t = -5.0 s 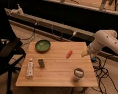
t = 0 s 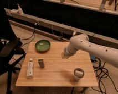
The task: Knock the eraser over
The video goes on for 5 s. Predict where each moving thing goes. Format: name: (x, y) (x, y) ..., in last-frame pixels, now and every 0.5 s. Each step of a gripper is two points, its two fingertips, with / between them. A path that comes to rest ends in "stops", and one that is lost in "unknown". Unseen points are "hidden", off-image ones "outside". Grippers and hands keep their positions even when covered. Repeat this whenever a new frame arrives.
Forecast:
robot's right gripper: (63, 58)/(65, 58) (59, 58)/(64, 58) (55, 58)/(59, 57) (55, 58)/(60, 57) (52, 58)/(56, 57) (51, 59)/(56, 59) (51, 57)/(53, 57) (52, 62)/(54, 62) (49, 62)/(55, 61) (48, 62)/(54, 62) (46, 63)/(51, 62)

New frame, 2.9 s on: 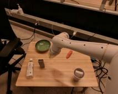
robot's right gripper: (50, 58)/(53, 58) (53, 61)/(54, 61) (49, 63)/(55, 62) (49, 62)/(54, 62) (46, 63)/(52, 62) (47, 63)/(53, 62) (45, 63)/(51, 62) (45, 62)/(51, 62) (44, 63)/(50, 62) (45, 62)/(50, 62) (43, 61)/(49, 61)

